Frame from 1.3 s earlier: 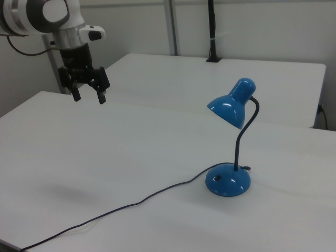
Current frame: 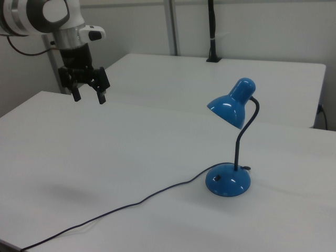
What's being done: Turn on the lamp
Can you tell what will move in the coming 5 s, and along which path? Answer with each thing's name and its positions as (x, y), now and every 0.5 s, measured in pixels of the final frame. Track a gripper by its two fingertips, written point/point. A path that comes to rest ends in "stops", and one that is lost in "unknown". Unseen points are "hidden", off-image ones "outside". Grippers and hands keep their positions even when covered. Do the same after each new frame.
gripper: (102, 103)/(80, 101) (95, 107)/(89, 106) (92, 106)/(92, 106) (97, 106)/(97, 106) (122, 108)/(122, 108) (154, 125)/(154, 125) (168, 157)/(168, 157) (181, 170)/(180, 170) (196, 171)/(196, 171) (209, 172)/(209, 172) (218, 174)/(218, 174)

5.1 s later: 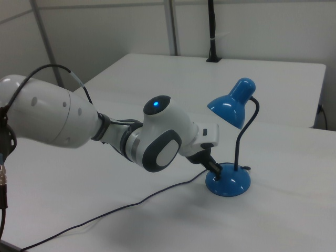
gripper: (218, 174)/(218, 174) (220, 175)/(220, 175) (220, 175)/(220, 175) (222, 175)/(222, 175) (218, 169)/(218, 168) (183, 162)/(182, 162) (141, 143)/(141, 143) (103, 123)/(103, 123) (93, 112)/(89, 112) (102, 107)/(83, 105) (103, 105)/(80, 104)

